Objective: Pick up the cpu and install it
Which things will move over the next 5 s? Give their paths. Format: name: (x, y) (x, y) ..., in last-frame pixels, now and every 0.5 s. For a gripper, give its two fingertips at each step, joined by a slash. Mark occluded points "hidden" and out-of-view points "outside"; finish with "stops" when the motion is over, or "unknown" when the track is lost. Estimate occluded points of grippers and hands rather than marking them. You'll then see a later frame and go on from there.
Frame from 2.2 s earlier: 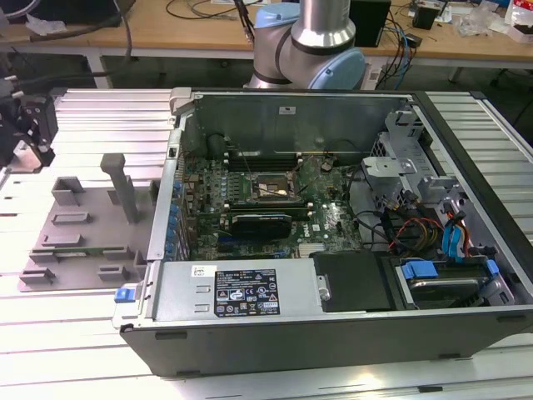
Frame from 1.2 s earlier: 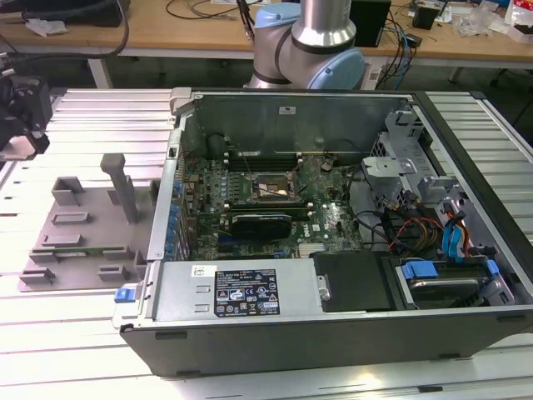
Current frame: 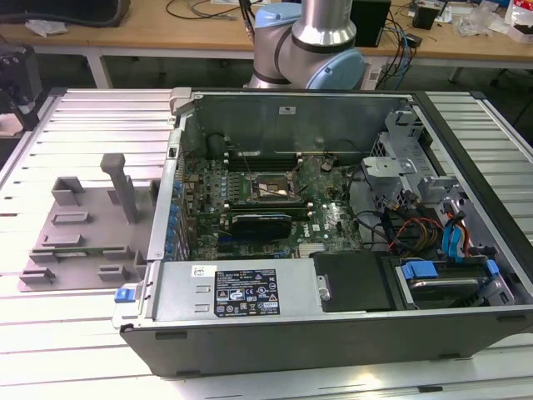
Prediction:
square silver CPU chip: (7, 125) (8, 118) (9, 111) (10, 104) (17, 101) (27, 101) (38, 101) (52, 102) (67, 101) (83, 101) (98, 101)
gripper: (37, 133)/(2, 133) (30, 119)/outside (26, 112)/outside (30, 110)/outside (49, 110)/(12, 111) (61, 110)/(25, 111) (70, 110)/(33, 111) (84, 110)/(47, 110) (105, 110)/(68, 110) (119, 110)/(83, 110) (128, 110)/(92, 110)

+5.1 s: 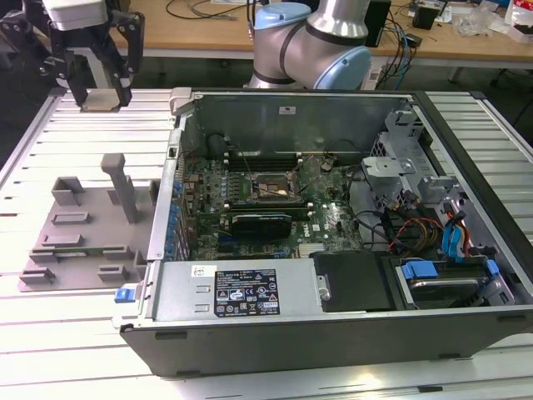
square silver CPU chip: (102, 101) (108, 101) (114, 101) (124, 101) (133, 101) (143, 101) (154, 101) (163, 101) (169, 100) (185, 101) (206, 105)
gripper: (129, 110)/(93, 110) (134, 110)/(98, 110) (141, 110)/(105, 110) (151, 110)/(115, 110) (158, 110)/(122, 110) (167, 109)/(132, 110) (177, 109)/(142, 110) (185, 109)/(150, 110) (193, 109)/(158, 110) (206, 109)/(171, 110) (228, 112)/(194, 112)

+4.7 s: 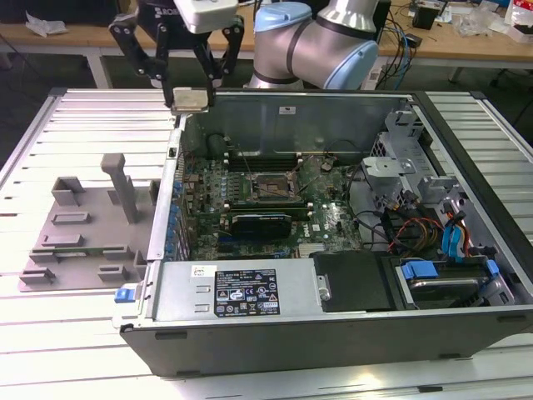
square silver CPU chip: (191, 102) (216, 107) (235, 112) (242, 116) (250, 121) (257, 126) (265, 130) (273, 132) (280, 134) stops
gripper: (211, 109)/(177, 110) (242, 115)/(208, 115) (250, 118)/(217, 118) (255, 122)/(222, 123) (262, 129)/(230, 129) (271, 132)/(239, 132) (281, 136)/(250, 137) (288, 139)/(258, 139) (294, 139)/(264, 140) stops

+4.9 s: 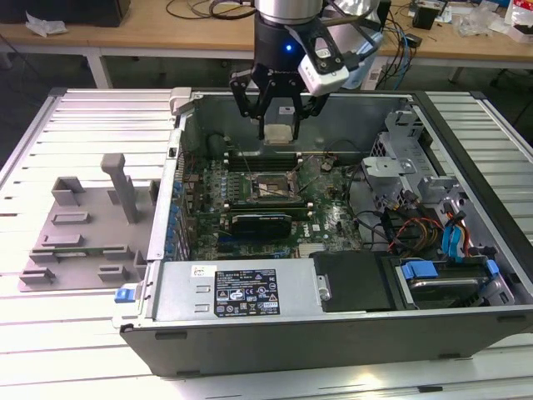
square silver CPU chip: (278, 134) (277, 137) (276, 141) (276, 146) (275, 149) stops
gripper: (292, 139)/(263, 139) (290, 141)/(263, 141) (289, 145)/(262, 146) (289, 149)/(262, 149) (288, 153)/(262, 154) (288, 154)/(262, 155) stops

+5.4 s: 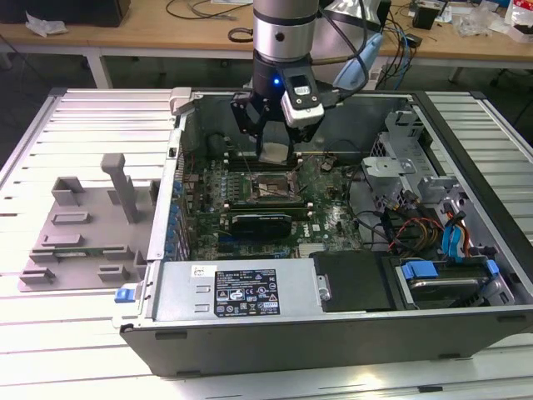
gripper: (287, 159)/(262, 154) (287, 160)/(262, 154) (286, 163)/(263, 153) (285, 164)/(264, 152) (283, 165)/(265, 152) (282, 167)/(266, 152) (279, 168)/(268, 152) (276, 169)/(270, 152) (275, 170)/(271, 152) (278, 171)/(274, 153) (278, 176)/(275, 158)

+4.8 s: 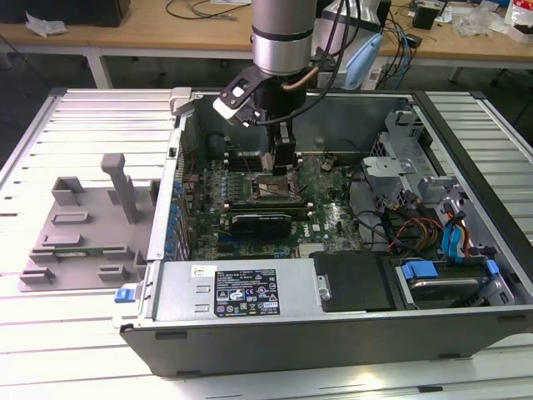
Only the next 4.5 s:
square silver CPU chip: (274, 162) (274, 165) (274, 167) (273, 170) (273, 173) (272, 175) (272, 177) (271, 179) stops
gripper: (279, 174)/(275, 156) (278, 178)/(274, 160) (278, 179)/(274, 161) (278, 182)/(274, 164) (277, 186)/(274, 168) (277, 188)/(273, 171) (275, 191)/(273, 174) stops

